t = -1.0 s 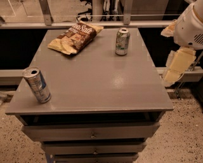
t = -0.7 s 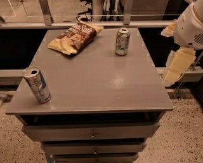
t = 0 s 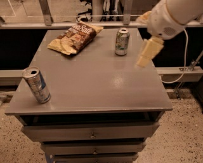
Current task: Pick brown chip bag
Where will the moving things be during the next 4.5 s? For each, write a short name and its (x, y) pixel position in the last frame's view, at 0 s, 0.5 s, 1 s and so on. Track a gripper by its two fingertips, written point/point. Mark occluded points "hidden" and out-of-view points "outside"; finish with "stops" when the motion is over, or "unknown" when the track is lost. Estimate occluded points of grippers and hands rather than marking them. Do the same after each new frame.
brown chip bag: (75, 38) (75, 38) (75, 38) (75, 38) (75, 38) (75, 38) (74, 37) (72, 35) (72, 36) (70, 31)
robot gripper with yellow fingers: (138, 67)/(136, 21) (114, 59)/(114, 14) (90, 51)/(93, 10) (81, 50)/(84, 14) (75, 52)/(78, 19) (73, 53)/(77, 24) (70, 52)/(75, 29) (69, 45)/(72, 33) (67, 39)/(69, 33) (65, 34)/(68, 28)

